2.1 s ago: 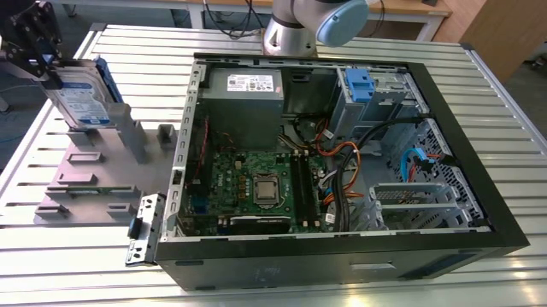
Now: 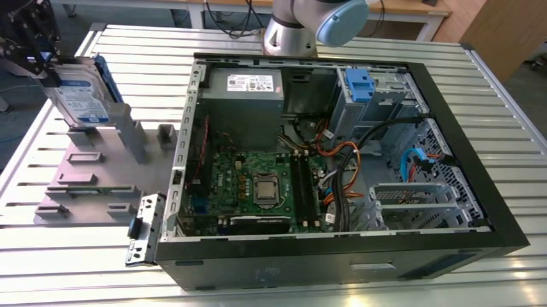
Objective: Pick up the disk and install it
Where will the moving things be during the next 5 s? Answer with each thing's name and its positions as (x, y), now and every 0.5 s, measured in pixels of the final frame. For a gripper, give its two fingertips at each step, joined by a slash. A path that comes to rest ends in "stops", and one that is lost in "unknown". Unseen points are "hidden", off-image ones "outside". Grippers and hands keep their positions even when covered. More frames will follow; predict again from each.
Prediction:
hard disk in blue caddy: (82, 90) (82, 90) (82, 89) (81, 87) (79, 84) (77, 81) (75, 78) (73, 73) (70, 69) (68, 66) (67, 64)
gripper: (70, 90)/(65, 102) (70, 90)/(64, 101) (68, 87)/(63, 99) (68, 86)/(62, 98) (66, 84)/(61, 96) (62, 77)/(56, 89) (60, 74)/(53, 86) (57, 69)/(50, 81) (51, 61)/(44, 73) stops

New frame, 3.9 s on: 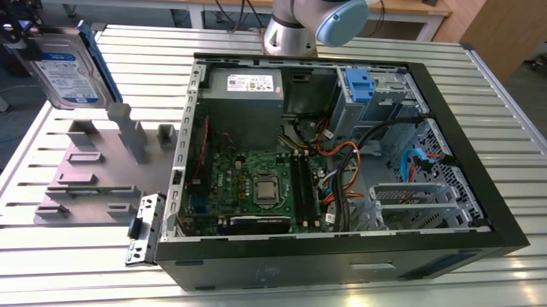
hard disk in blue caddy: (70, 69) (68, 66) (67, 64) (67, 63) (66, 62) (65, 61) (65, 60) stops
gripper: (53, 64)/(46, 75) (51, 61)/(44, 72) (51, 60)/(43, 71) (49, 58)/(42, 70) (49, 57)/(41, 68) (48, 56)/(41, 68) (48, 55)/(40, 67) stops

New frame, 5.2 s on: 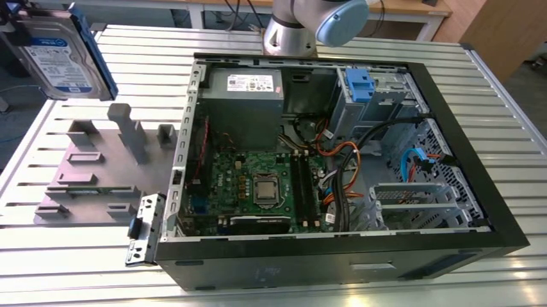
hard disk in blue caddy: (62, 56) (62, 56) (61, 55) (61, 55) (60, 54) (60, 53) (59, 52) (58, 51) (58, 50) stops
gripper: (45, 51)/(38, 63) (45, 51)/(37, 62) (44, 50)/(36, 61) (43, 49)/(36, 61) (43, 48)/(36, 60) (43, 48)/(35, 60) (41, 46)/(33, 57) (41, 45)/(33, 56) (40, 44)/(32, 56) (39, 42)/(31, 54) (37, 39)/(29, 51)

